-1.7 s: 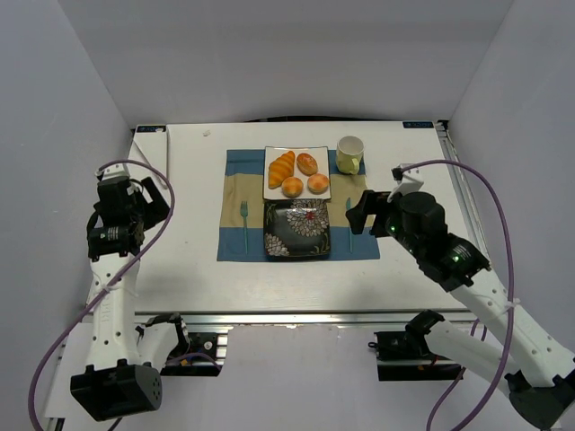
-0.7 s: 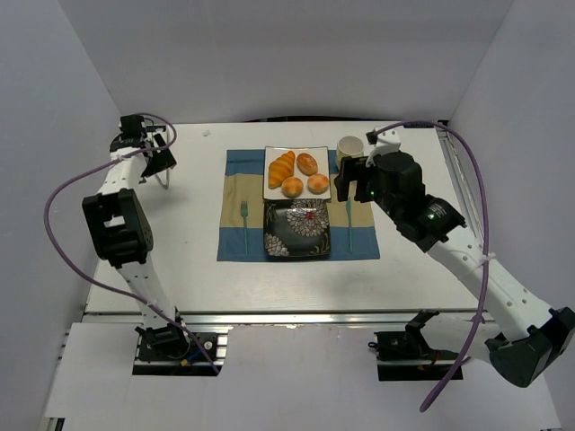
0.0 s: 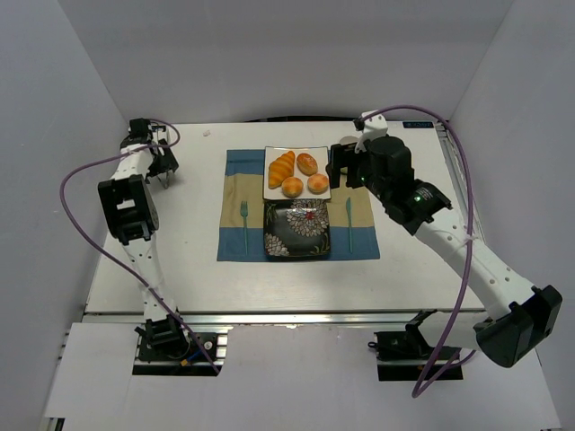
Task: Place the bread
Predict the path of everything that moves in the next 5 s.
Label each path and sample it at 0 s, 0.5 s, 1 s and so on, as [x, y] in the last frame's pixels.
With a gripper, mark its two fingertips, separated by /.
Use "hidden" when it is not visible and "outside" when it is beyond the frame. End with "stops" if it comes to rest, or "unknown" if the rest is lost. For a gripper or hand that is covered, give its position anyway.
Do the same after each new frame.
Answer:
metal tongs: [156, 157] [158, 157] [159, 153] [155, 135] [180, 132] [257, 164] [280, 189] [278, 196] [277, 202] [279, 202] [276, 194]
round bread roll: [292, 187] [292, 187] [292, 187] [292, 187] [292, 187] [292, 187] [292, 187] [292, 187] [292, 186] [292, 185] [294, 171]
robot's left gripper: [150, 182]/[172, 171] [149, 175]/[171, 166] [150, 169]/[168, 162] [150, 166]/[165, 161] [159, 126]/[178, 122] [240, 169]/[258, 170] [259, 202]/[277, 205] [260, 204]/[279, 207] [265, 212]/[282, 215] [270, 210]/[283, 212] [270, 199]/[279, 200]
robot's right gripper: [328, 167]/[358, 159] [322, 167]/[352, 159] [320, 167]/[349, 159] [317, 168]/[345, 161] [343, 168]/[374, 165] [403, 170]/[436, 181] [414, 175]/[448, 188] [410, 179]/[442, 191] [406, 180]/[439, 191] stops

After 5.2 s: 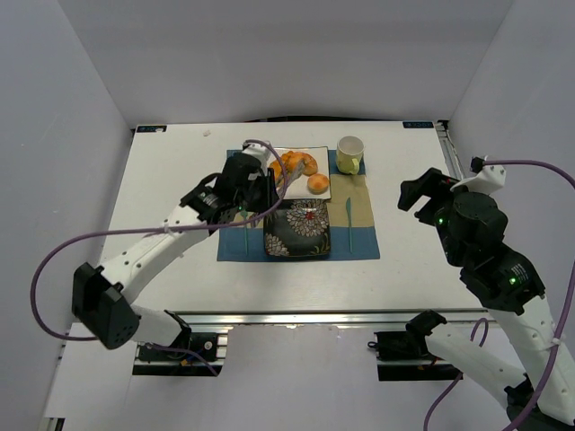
metal tongs: [273, 189] [280, 209] [286, 229] [288, 235] [294, 211] [299, 199] [301, 199] [300, 196] [289, 193] [276, 211] [271, 243]
round bread roll: [295, 163] [300, 185] [305, 207] [306, 216] stops
round bread roll: [318, 183] [318, 183] [318, 183] [318, 183] [318, 183] [318, 183] [317, 182] [316, 179] [306, 171] [296, 185] [288, 218]
robot's left gripper: [271, 200]/[280, 201] [285, 239]/[293, 241] [281, 240]/[291, 242] [274, 241]/[293, 244] [288, 215]/[307, 219] [285, 206]/[302, 210] [290, 205]/[306, 209] [291, 202]/[302, 204] [287, 192]/[298, 194] [269, 229]/[280, 231] [264, 247]/[275, 248]
robot's right gripper: [404, 182]/[436, 192] [402, 184]/[433, 194] [400, 186]/[431, 196] [398, 188]/[429, 197] [394, 186]/[425, 196] [383, 177]/[414, 186] [380, 175]/[410, 184] [377, 174]/[408, 182] [377, 177]/[407, 185] [374, 197]/[403, 204] [374, 200]/[403, 207]

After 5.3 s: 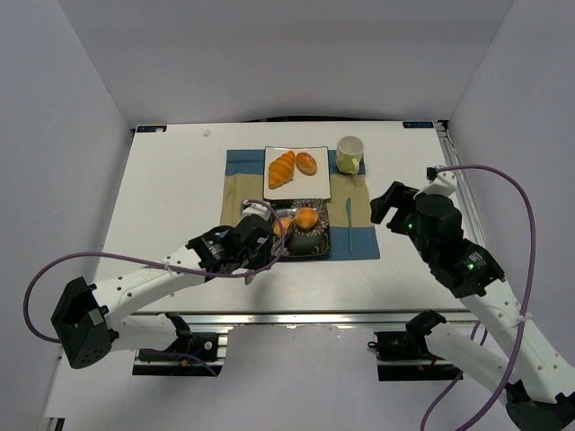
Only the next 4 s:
metal tongs: [267, 251] [268, 256] [254, 226] [199, 179] [168, 149] [163, 149] [165, 156] [161, 157] [158, 157]
robot's left gripper: [260, 258]/[271, 259] [256, 260]/[275, 262] [244, 236]/[264, 237] [178, 190]/[195, 184] [163, 163]/[176, 157] [162, 165]/[174, 159] [159, 168]/[176, 160] [153, 169]/[171, 160] [138, 159]/[162, 147]
robot's right gripper: [373, 201]/[402, 207] [372, 201]/[401, 208] [370, 201]/[399, 208] [363, 201]/[391, 206] [346, 190]/[374, 194] [337, 184]/[364, 185] stops

